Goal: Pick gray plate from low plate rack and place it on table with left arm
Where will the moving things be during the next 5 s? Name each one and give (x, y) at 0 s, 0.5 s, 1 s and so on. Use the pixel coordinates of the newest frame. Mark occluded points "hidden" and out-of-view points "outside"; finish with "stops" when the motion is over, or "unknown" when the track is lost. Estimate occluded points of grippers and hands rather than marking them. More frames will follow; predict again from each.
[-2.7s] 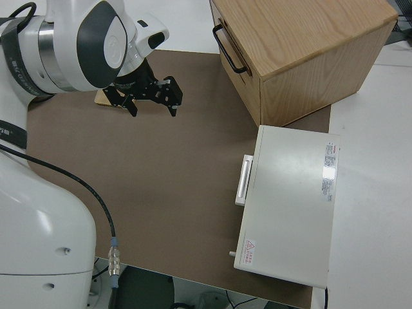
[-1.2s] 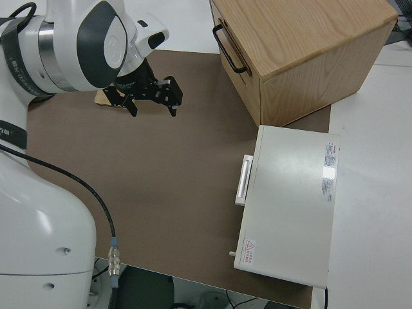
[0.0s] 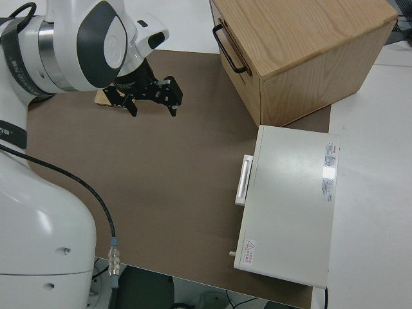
gray plate: hidden hidden hidden (14, 143) (23, 149) (27, 152) (28, 153) stops

